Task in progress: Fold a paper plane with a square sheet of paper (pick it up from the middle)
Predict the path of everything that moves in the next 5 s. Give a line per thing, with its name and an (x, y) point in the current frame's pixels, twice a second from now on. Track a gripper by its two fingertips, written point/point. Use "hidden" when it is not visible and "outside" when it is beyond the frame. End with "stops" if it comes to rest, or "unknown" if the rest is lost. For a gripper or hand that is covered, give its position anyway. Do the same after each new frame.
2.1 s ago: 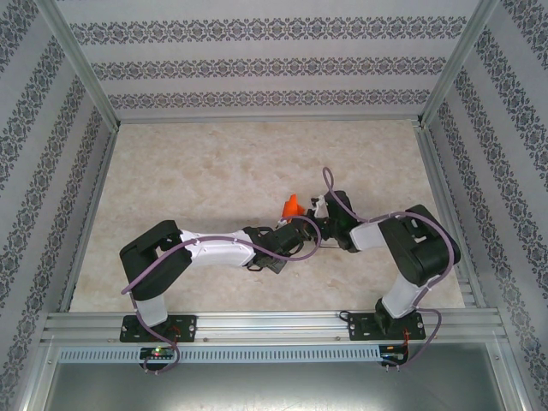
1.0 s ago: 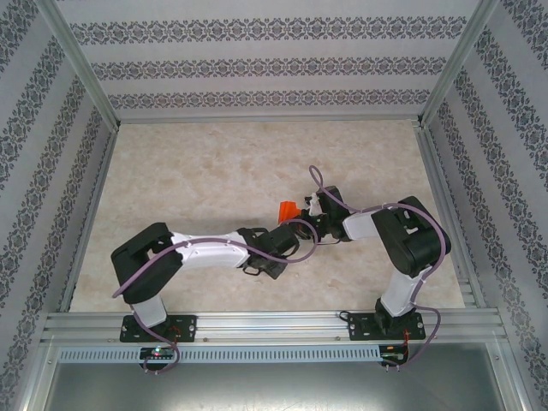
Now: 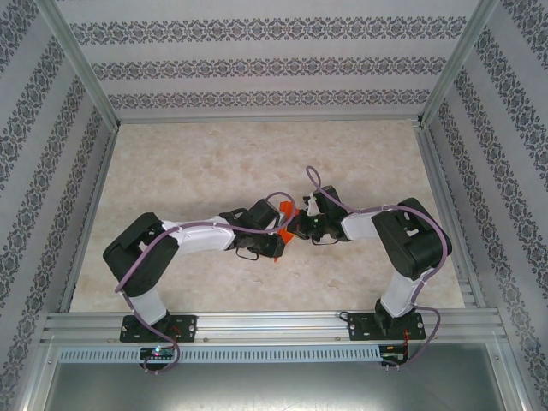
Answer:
robot's left gripper: (276, 249)/(281, 251) (277, 251)/(280, 252) (277, 251)/(280, 252) (276, 251)/(279, 252) (276, 250)/(279, 251) (275, 249)/(279, 250) (275, 249)/(279, 250) (275, 248)/(279, 250) (270, 240)/(276, 242) (274, 231)/(278, 231) (276, 223)/(280, 223)
robot's right gripper: (286, 230)/(286, 230) (287, 230)/(287, 230) (287, 227)/(290, 229) (293, 230)/(299, 233) (291, 230)/(293, 231) (288, 227)/(288, 227) (285, 226)/(285, 226) stops

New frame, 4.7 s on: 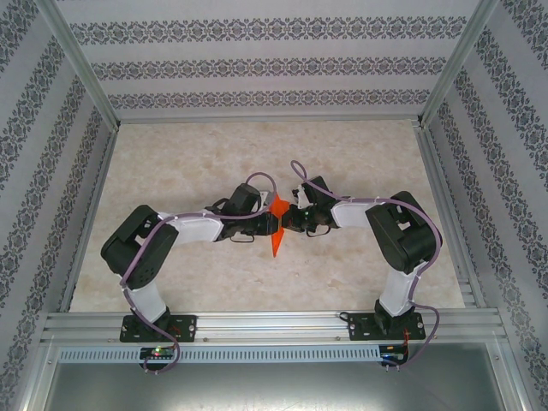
robot's left gripper: (273, 226)/(278, 226) (275, 222)/(279, 222) (274, 223)/(277, 223) (274, 223)/(277, 224) (274, 223)/(277, 224) (274, 223)/(277, 224) (274, 223)/(277, 223) (275, 223)/(278, 222) (276, 219)/(280, 218) (277, 214)/(280, 213) (276, 203)/(279, 202)
robot's right gripper: (282, 226)/(282, 226) (282, 226)/(282, 226) (282, 226)/(282, 226) (288, 226)/(290, 226) (272, 236)/(272, 236) (270, 243)/(270, 243) stops

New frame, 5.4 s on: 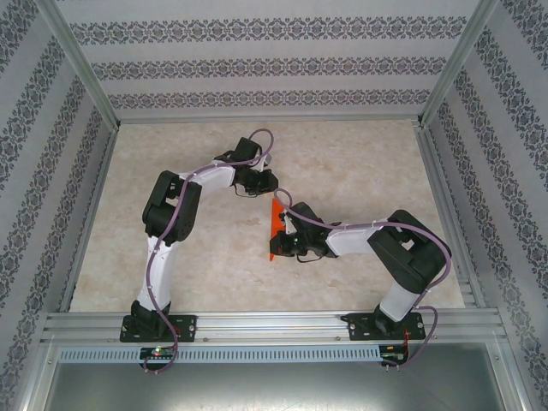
robot's left gripper: (274, 190)/(277, 189) (269, 186)/(274, 185) (260, 196)/(269, 195) (268, 229)/(282, 231) (269, 244)/(279, 246) (269, 247)/(273, 247) (267, 246)/(271, 246) stops
robot's right gripper: (271, 250)/(271, 250) (273, 255)/(276, 255) (287, 234)/(293, 236) (299, 226)/(307, 230) (301, 228)/(310, 233) (290, 233)/(299, 238) (279, 240)/(289, 245) (274, 238)/(283, 243) (272, 239)/(278, 242) (273, 245)/(277, 246) (277, 244)/(277, 244)

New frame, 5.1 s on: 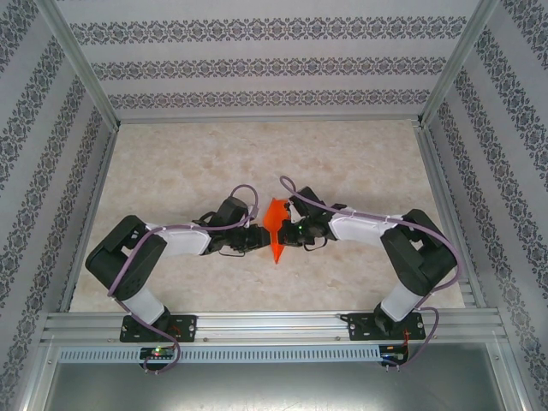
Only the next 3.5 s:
orange paper plane: (276, 226) (286, 236) (276, 240) (272, 241) (269, 241) (268, 238) stops
robot's left gripper: (265, 243)/(271, 241) (251, 236)/(261, 233) (246, 245)/(256, 241) (245, 248)/(256, 244) (244, 250)/(255, 246) (240, 249)/(251, 246) (191, 203)/(220, 204) (158, 203)/(189, 202)
robot's right gripper: (280, 242)/(280, 242) (289, 249)/(290, 249) (282, 252)/(286, 251) (276, 248)/(279, 246) (273, 251)/(277, 249) (270, 250)/(278, 247) (301, 218)/(321, 214) (349, 197)/(379, 197)

